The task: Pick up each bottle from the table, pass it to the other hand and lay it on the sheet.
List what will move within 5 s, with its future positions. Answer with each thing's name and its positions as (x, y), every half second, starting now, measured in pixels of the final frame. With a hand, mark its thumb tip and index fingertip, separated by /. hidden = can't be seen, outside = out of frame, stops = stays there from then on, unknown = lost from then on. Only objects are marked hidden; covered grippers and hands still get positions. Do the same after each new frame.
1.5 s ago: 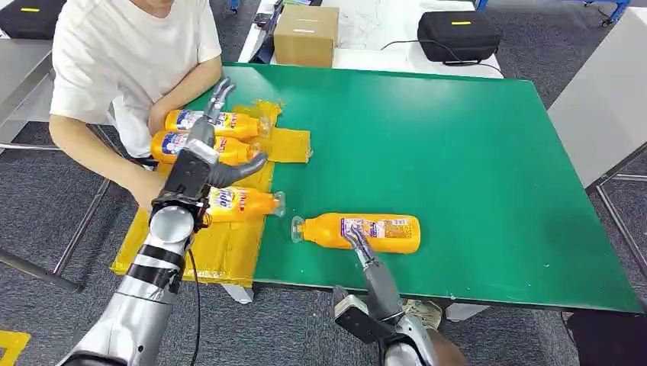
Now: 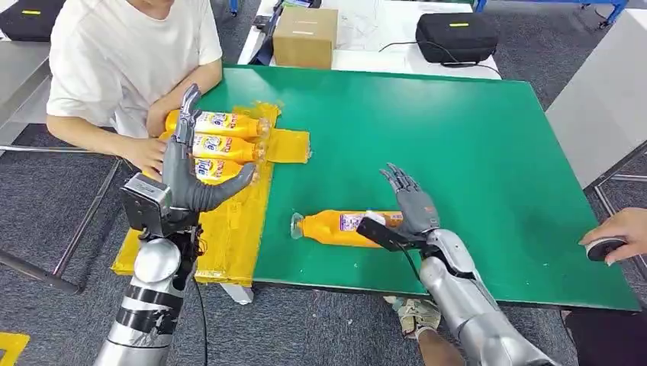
orange detergent bottle: (359, 231) (359, 231) (359, 230) (359, 228) (361, 224) (367, 218) (367, 216) (367, 216) (367, 216) (368, 215) (368, 210)
left robot hand: (252, 167)/(197, 89) (253, 169)/(201, 91) (255, 171)/(204, 93) (256, 172)/(204, 94) (255, 171)/(203, 90) (249, 179)/(195, 99) (244, 183)/(192, 105) (239, 189)/(186, 114) (239, 190)/(186, 115) (239, 189)/(186, 116) (239, 199)/(194, 133)
right robot hand: (379, 222)/(382, 170) (373, 217)/(378, 170) (367, 218)/(370, 175) (361, 236)/(355, 192) (357, 229)/(354, 185) (365, 234)/(367, 195) (372, 234)/(374, 195) (388, 234)/(394, 194) (390, 233)/(394, 199) (390, 232)/(396, 201) (385, 234)/(397, 203)
seated person's left-side hand: (167, 145)/(173, 161) (211, 99)/(214, 110) (247, 65)/(249, 70) (251, 71)/(254, 76) stops
bystander's hand: (608, 261)/(581, 243) (615, 263)/(608, 253) (621, 265)/(629, 261) outside outside outside outside outside (644, 264)/(631, 244) outside outside

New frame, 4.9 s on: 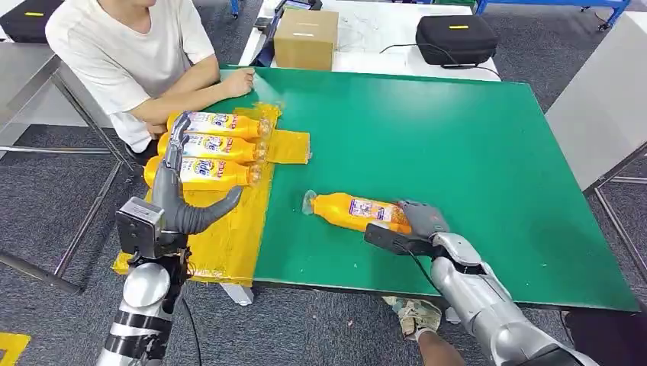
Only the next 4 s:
orange detergent bottle: (368, 213) (367, 198) (300, 219) (243, 232) (247, 223) (246, 224) (228, 213) (213, 207) (205, 220)
left robot hand: (239, 189)/(186, 116) (242, 240)/(227, 200) (262, 254)/(242, 200) (280, 261)/(257, 197) (281, 248)/(266, 188) (278, 253)/(263, 200) (250, 229)/(241, 187) (227, 212)/(222, 180) (219, 227)/(216, 198)
right robot hand: (390, 231)/(397, 202) (365, 247)/(395, 205) (318, 264)/(336, 213) (277, 275)/(284, 215) (275, 271)/(283, 213) (265, 282)/(268, 205) (336, 273)/(352, 196) (393, 266)/(419, 189) (392, 270)/(413, 192)
bystander's hand: outside outside outside outside outside (642, 334)/(634, 313) (636, 280)/(627, 283) (633, 236)/(622, 258) (640, 231)/(630, 254)

